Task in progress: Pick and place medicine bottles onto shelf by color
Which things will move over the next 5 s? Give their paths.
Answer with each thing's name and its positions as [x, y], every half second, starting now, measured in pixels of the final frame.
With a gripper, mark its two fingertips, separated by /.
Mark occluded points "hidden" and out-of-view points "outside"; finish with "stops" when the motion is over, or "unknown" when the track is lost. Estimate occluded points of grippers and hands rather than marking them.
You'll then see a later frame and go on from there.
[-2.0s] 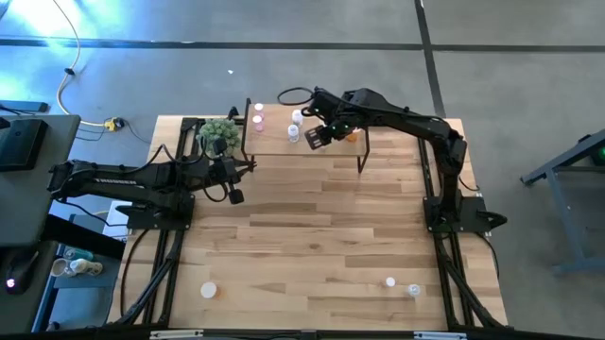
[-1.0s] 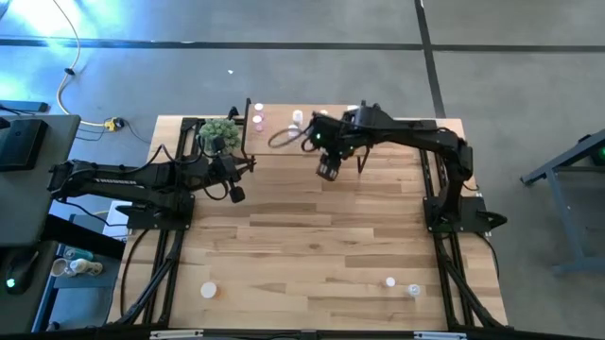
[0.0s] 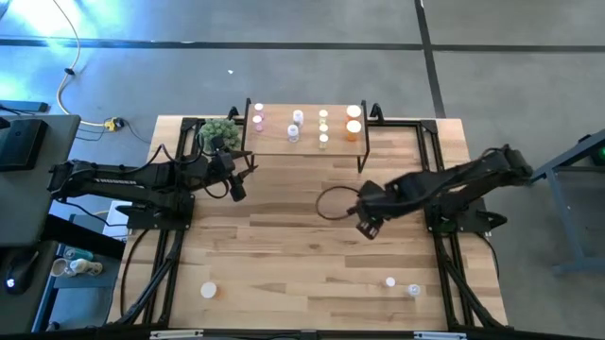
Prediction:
white medicine bottle: [413, 291] [413, 291] [413, 291] hidden hidden hidden hidden hidden hidden [358, 241] [326, 205]
robot's left gripper: [253, 153]/[258, 165] [253, 153]/[258, 165] [253, 153]/[258, 165] [253, 153]/[258, 165] [253, 153]/[258, 165] [253, 153]/[258, 165] [253, 153]/[258, 165] [253, 153]/[258, 165] [253, 154]/[258, 166] [261, 170]/[263, 183] [276, 179]/[277, 191]
robot's right gripper: [367, 217]/[374, 209] [384, 239]/[392, 232] [400, 261]/[411, 254] [406, 280]/[418, 274] [409, 288]/[421, 283] [409, 290]/[422, 285] [409, 291]/[420, 288] [406, 294]/[414, 291] [395, 279]/[403, 276] [360, 235]/[367, 229] [332, 205]/[336, 198]

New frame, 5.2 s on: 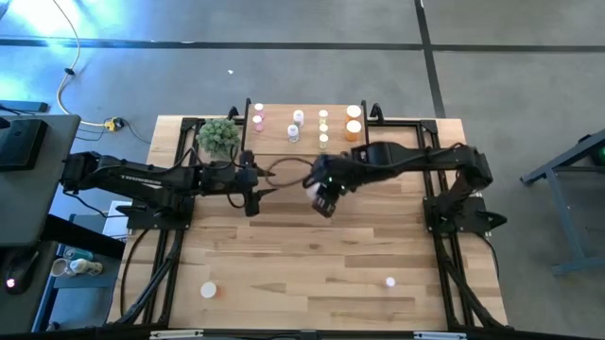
white medicine bottle: [313, 191] [301, 182] [294, 176] [295, 178] [296, 180] [296, 180] [291, 173] [284, 160] [285, 155] [287, 149] [287, 145]
robot's left gripper: [276, 176]/[277, 189] [279, 168]/[281, 181] [283, 171]/[284, 184] [295, 177]/[296, 189] [296, 180]/[297, 190] [296, 180]/[297, 189] [293, 175]/[294, 184] [279, 155]/[283, 163] [279, 150]/[284, 157] [285, 146]/[291, 151] [286, 144]/[293, 150]
robot's right gripper: [318, 194]/[322, 187] [300, 170]/[304, 164] [298, 176]/[300, 170] [297, 184]/[299, 178] [299, 185]/[301, 178] [298, 185]/[300, 177] [298, 177]/[303, 165] [299, 161]/[305, 148] stops

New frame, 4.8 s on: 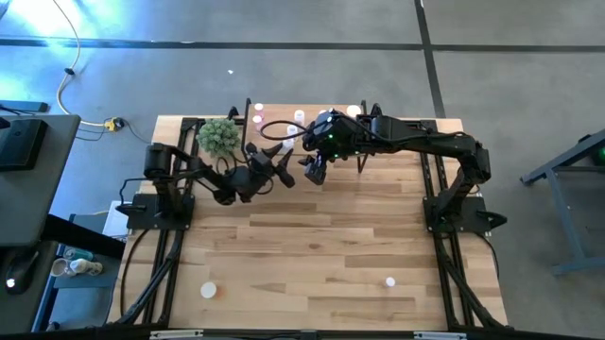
robot's left gripper: [285, 144]/[292, 149] [284, 143]/[290, 148] [280, 141]/[289, 147] [278, 140]/[290, 148] [279, 140]/[292, 148] [278, 136]/[291, 145] [275, 131]/[288, 141] [258, 132]/[267, 138] [267, 142]/[268, 142] [271, 144]/[271, 144] [279, 143]/[279, 143]

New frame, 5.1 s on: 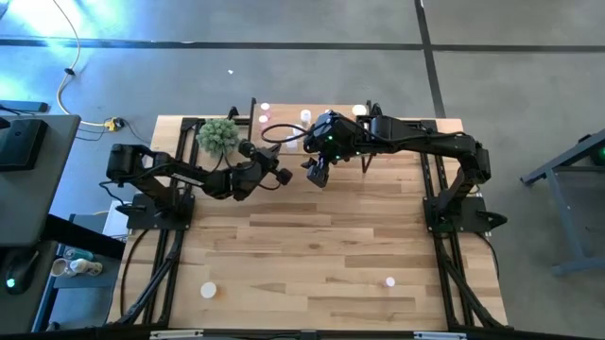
robot's left gripper: [280, 144]/[280, 144] [279, 143]/[279, 143] [266, 142]/[266, 142] [247, 149]/[247, 149] [243, 159]/[243, 159] stops
robot's right gripper: [303, 165]/[308, 153] [303, 165]/[308, 153] [292, 158]/[297, 145] [276, 141]/[281, 127] [274, 130]/[281, 116] [271, 109]/[279, 97] [277, 138]/[281, 124] [277, 143]/[281, 129] [284, 143]/[288, 129] [289, 141]/[293, 127] [286, 133]/[291, 118]

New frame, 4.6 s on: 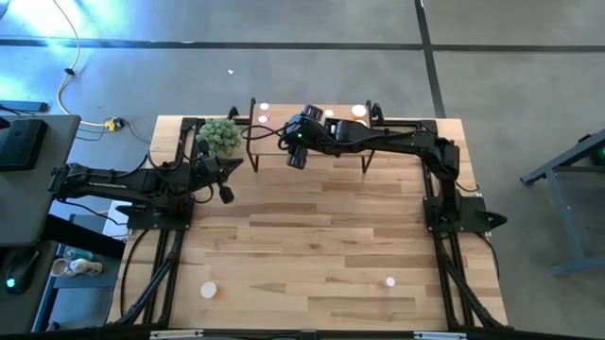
robot's right gripper: [289, 141]/[294, 127] [286, 128]/[292, 113] [298, 104]/[308, 97] [299, 112]/[311, 107] [301, 118]/[313, 113] [302, 118]/[313, 113] [300, 119]/[311, 114] [297, 119]/[308, 115] [292, 119]/[304, 115] [288, 116]/[299, 111] [292, 111]/[301, 103]

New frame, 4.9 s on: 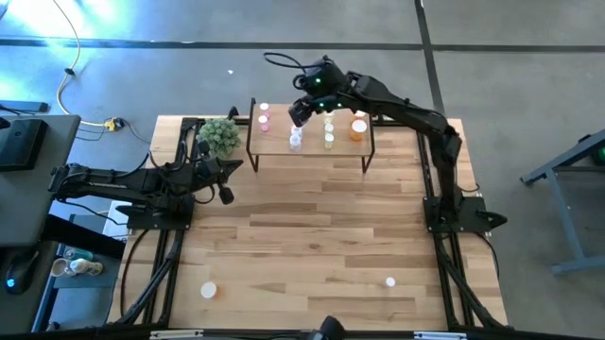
robot's left gripper: [243, 162]/[243, 162] [243, 162]/[243, 162] [243, 162]/[243, 162] [243, 162]/[243, 162] [243, 162]/[243, 162] [243, 162]/[243, 162] [242, 159]/[242, 160] [240, 157]/[240, 157] [241, 157]/[241, 157] [250, 175]/[250, 175] [251, 186]/[251, 186]
robot's right gripper: [291, 110]/[301, 103] [305, 137]/[311, 124] [319, 166]/[323, 151] [330, 187]/[333, 172] [342, 205]/[346, 191] [359, 210]/[367, 197] [374, 211]/[384, 200] [378, 223]/[387, 213] [378, 232]/[386, 221] [387, 239]/[393, 226] [401, 272]/[404, 259]

